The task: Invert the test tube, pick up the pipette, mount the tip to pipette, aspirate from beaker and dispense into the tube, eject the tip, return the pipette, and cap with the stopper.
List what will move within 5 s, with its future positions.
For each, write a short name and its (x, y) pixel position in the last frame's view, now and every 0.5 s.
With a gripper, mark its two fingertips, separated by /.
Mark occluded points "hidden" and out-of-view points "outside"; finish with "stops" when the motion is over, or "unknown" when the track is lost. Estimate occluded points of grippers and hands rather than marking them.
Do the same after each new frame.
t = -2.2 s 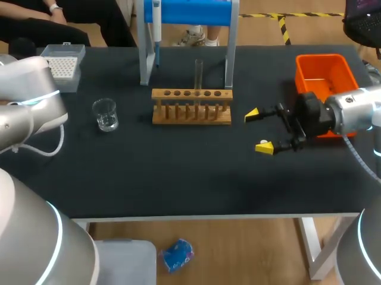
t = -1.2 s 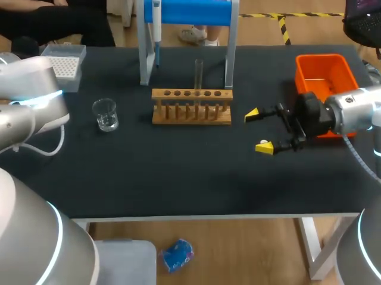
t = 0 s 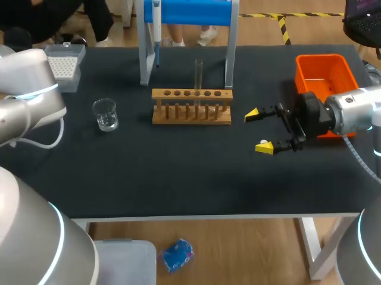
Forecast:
translucent blue pipette tip: hidden hidden hidden (73, 66) (66, 72) (95, 85) (119, 93) (143, 101) (162, 110) (179, 120) (191, 125)
robot's left gripper: (39, 51)/(41, 51) (35, 39)/(37, 40) (52, 35)/(54, 36) (78, 59)/(79, 61) (60, 58)/(60, 60) (100, 75)/(100, 76) (144, 88)/(144, 90) (148, 90)/(149, 92) (173, 105)/(174, 107) (186, 110)/(186, 112) (194, 113)/(195, 114)
robot's right gripper: (253, 147)/(243, 121) (253, 147)/(243, 121) (253, 147)/(243, 121) (253, 147)/(243, 121) (253, 147)/(243, 121) (253, 147)/(243, 121) (253, 147)/(243, 121) (253, 147)/(243, 121) (240, 150)/(231, 125) (233, 152)/(225, 126) (221, 149)/(212, 124)

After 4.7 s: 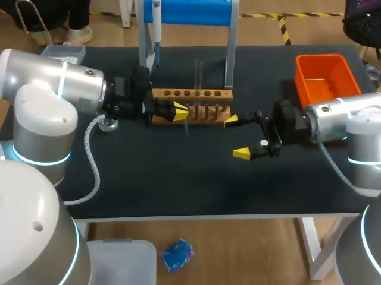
translucent blue pipette tip: (185, 123) (196, 125) (205, 127) (205, 128) (205, 129) (204, 129) (203, 129) (203, 129) (220, 132) (238, 135) (251, 139)
robot's left gripper: (187, 111)/(188, 113) (199, 113)/(200, 115) (208, 116)/(208, 117) (209, 118)/(209, 120) (208, 118)/(208, 120) (207, 117)/(207, 119) (207, 118)/(207, 119) (210, 112)/(212, 119) (191, 81)/(200, 104) (169, 72)/(181, 93) (168, 73)/(179, 93)
robot's right gripper: (231, 153)/(223, 127) (215, 148)/(206, 124) (207, 141)/(199, 117) (201, 136)/(195, 118) (198, 133)/(194, 123) (196, 131)/(194, 125) (196, 129)/(195, 128) (196, 129)/(195, 127) (205, 132)/(204, 131) (234, 136)/(233, 134) (254, 141)/(253, 139)

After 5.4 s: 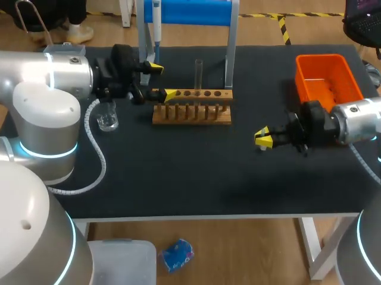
robot's left gripper: (164, 70)/(176, 91) (143, 49)/(162, 65) (138, 31)/(163, 43) (144, 28)/(170, 39) (143, 28)/(170, 35) (145, 26)/(167, 30) (147, 23)/(163, 25) (150, 22)/(163, 24) stops

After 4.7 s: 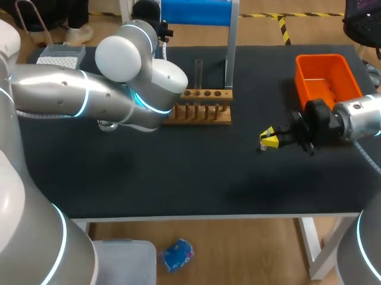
white and blue pipette: (157, 30) (157, 30) (157, 30) hidden hidden hidden (160, 8) (174, 25) (180, 40) (179, 49) (200, 64)
robot's left gripper: (150, 20)/(162, 22) (151, 21)/(162, 22) (153, 20)/(160, 21) (152, 15)/(159, 16) outside outside outside (171, 14)/(177, 18) (183, 39)/(188, 44) (180, 40)/(184, 46) (208, 63)/(211, 69)

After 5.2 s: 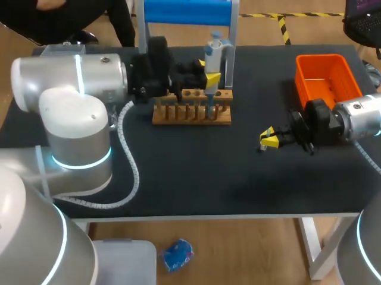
translucent blue pipette tip: (266, 141) (266, 141) (266, 141) (261, 139) (252, 137) (241, 134) (232, 132) (230, 130) stops
white and blue pipette: (213, 72) (235, 78) (241, 75) stops
robot's left gripper: (217, 68)/(220, 75) (239, 73)/(242, 80) (247, 71)/(250, 78) stops
robot's right gripper: (259, 142)/(259, 140) (259, 142)/(259, 140) (259, 142)/(259, 140) (259, 140)/(258, 139) (237, 136)/(236, 134) (232, 134)/(232, 133) (224, 134)/(224, 132) (223, 130)/(222, 128) stops

